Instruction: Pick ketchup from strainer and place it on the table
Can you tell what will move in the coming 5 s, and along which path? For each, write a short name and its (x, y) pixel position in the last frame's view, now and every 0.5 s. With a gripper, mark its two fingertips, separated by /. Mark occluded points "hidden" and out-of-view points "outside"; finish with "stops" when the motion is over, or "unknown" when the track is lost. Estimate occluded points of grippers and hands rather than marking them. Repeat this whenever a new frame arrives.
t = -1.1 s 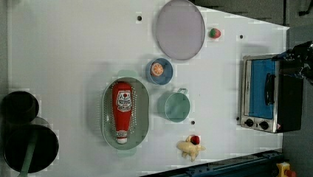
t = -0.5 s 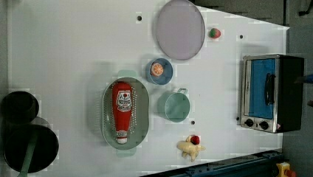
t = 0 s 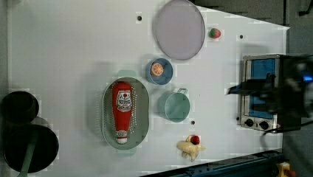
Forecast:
red ketchup bottle: (122, 110) (122, 110) (122, 110) (122, 110) (122, 110) (122, 108) (129, 108) (140, 107) (168, 90) (193, 83) (217, 78)
black robot gripper: (226, 93)/(253, 107) (176, 109)/(200, 118) (140, 121)/(162, 126) (125, 119)/(144, 123) (115, 116)/(134, 118) (113, 109)/(131, 111) (120, 106)/(137, 108) (129, 104)/(148, 107) (156, 86)/(176, 90) (182, 79)/(201, 83) (207, 75)/(224, 79)

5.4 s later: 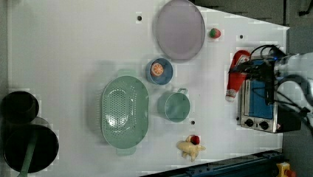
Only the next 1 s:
red ketchup bottle: (238, 74) (213, 85) (200, 90)
black robot gripper: (229, 71)/(244, 75) (204, 82)/(219, 85) (192, 87)/(206, 90)

